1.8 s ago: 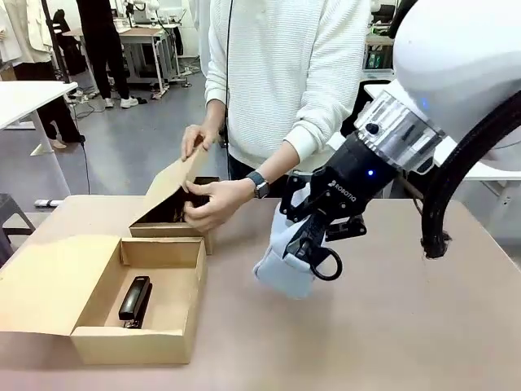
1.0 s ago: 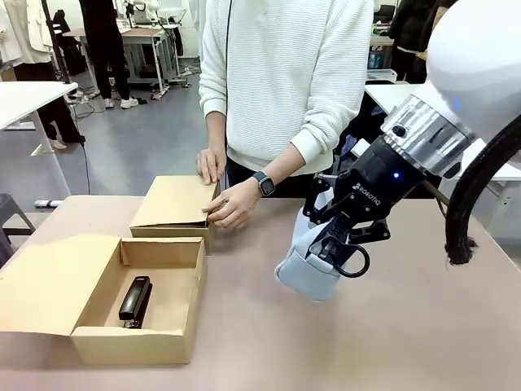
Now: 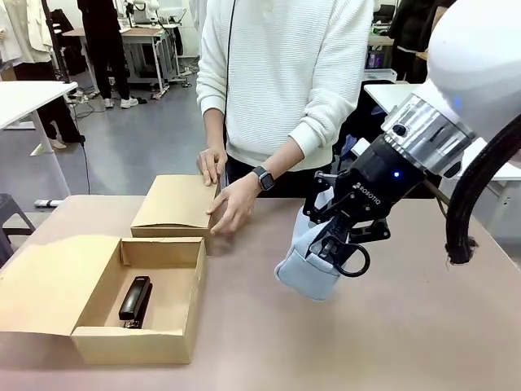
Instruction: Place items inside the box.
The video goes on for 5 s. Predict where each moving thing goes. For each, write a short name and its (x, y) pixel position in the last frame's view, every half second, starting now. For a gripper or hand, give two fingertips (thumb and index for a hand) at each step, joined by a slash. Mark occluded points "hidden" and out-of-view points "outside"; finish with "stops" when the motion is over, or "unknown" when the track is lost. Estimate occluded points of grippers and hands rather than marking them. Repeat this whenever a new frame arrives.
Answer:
light blue zippered pencil case: (316, 243) (316, 243) (316, 243) (283, 245) (228, 250) (188, 254) (171, 259) (166, 269) (168, 282) (169, 287) (171, 287)
hand on the left: (219, 176)/(215, 183) (236, 190)/(231, 198) (226, 194)/(221, 203) (215, 193)/(211, 203) (215, 193)/(211, 203) (215, 194)/(211, 204) outside outside outside outside outside
hand on the right: (207, 213)/(211, 231) (267, 196)/(271, 207) (315, 192)/(319, 201) (331, 195)/(336, 205) (333, 197)/(338, 207) (332, 199)/(337, 209) (329, 199)/(334, 209) outside outside outside outside
robot's right gripper: (309, 247)/(306, 244) (309, 247)/(306, 244) (309, 247)/(306, 244) (309, 247)/(306, 244) (253, 259)/(249, 257) (202, 251)/(199, 249) (176, 254)/(172, 253) (163, 272)/(159, 271) (171, 291)/(167, 290) (184, 293)/(153, 284) (191, 293)/(148, 281)

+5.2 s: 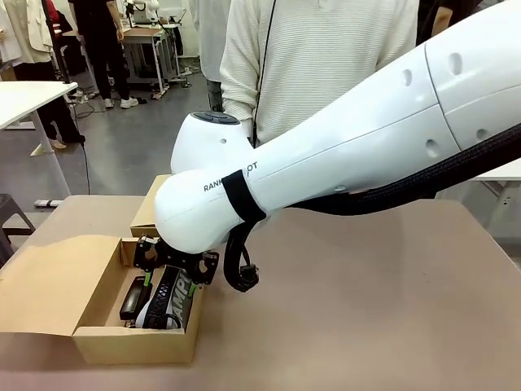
robot's left gripper: outside outside outside outside outside outside outside outside outside (41, 189)/(39, 205) (60, 180)/(54, 182)
robot's right gripper: (187, 293)/(150, 283) (177, 276)/(128, 261) (260, 265)/(211, 243) (261, 260)/(213, 234) (400, 167)/(398, 102) (467, 182)/(475, 121) (463, 185)/(469, 125) (467, 184)/(474, 123) stops

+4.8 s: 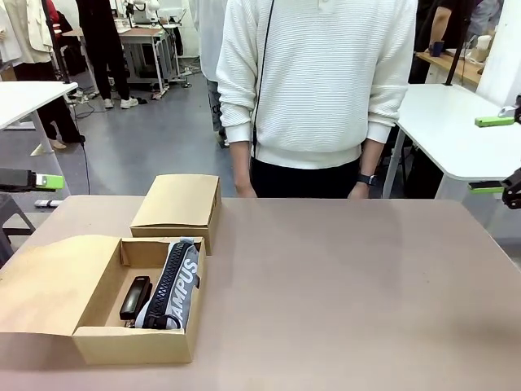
large cardboard box with hinged lid: (106, 299) (106, 299) (106, 299) (106, 299) (106, 300) (107, 301) (106, 300) (106, 299) (106, 299) (105, 294) (105, 281)
robot's left gripper: (59, 177)/(52, 178) (54, 192)/(56, 182) outside outside outside/(9, 255) (7, 293)/(29, 264) outside/(6, 263) outside outside/(14, 282) outside/(24, 270) outside/(24, 244)

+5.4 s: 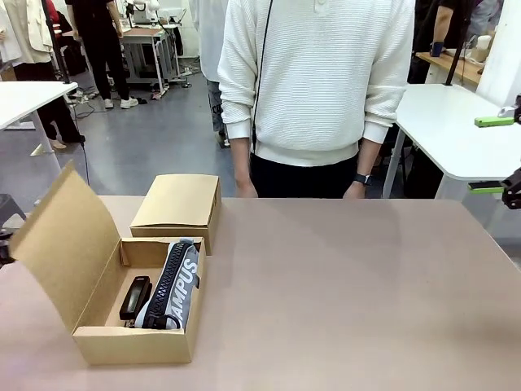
large cardboard box with hinged lid: (113, 273) (122, 272) (130, 274) (136, 282) (140, 291) (141, 294) stops
robot's left gripper: outside/(46, 250) (22, 290)/(72, 251) (41, 274)/(82, 235) (100, 240)/(119, 207) (136, 262)/(154, 229) (149, 277)/(166, 243) (155, 283)/(170, 248) (147, 276)/(165, 241) (44, 221)/(83, 206) (20, 165)/(53, 192) (32, 166)/(60, 197)

